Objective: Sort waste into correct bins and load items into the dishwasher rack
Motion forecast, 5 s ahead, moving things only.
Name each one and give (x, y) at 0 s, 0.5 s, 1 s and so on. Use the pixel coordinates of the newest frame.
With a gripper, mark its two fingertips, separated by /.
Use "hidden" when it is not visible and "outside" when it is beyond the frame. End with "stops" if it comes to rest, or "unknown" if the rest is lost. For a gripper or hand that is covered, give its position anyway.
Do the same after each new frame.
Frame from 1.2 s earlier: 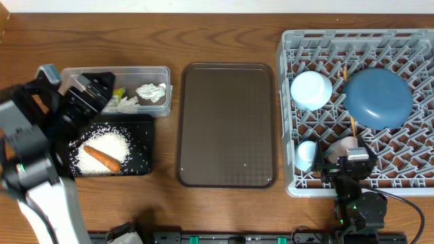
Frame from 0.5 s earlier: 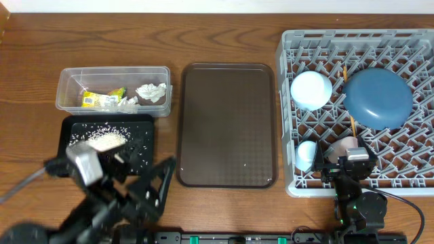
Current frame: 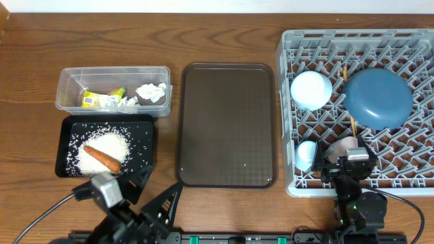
robot's left gripper: (153, 165)/(180, 181) (160, 166)/(185, 174) (130, 131)/(160, 135) (116, 131)/(152, 130) (115, 140)/(150, 136) (116, 139)/(152, 138) (109, 140)/(146, 137) stops

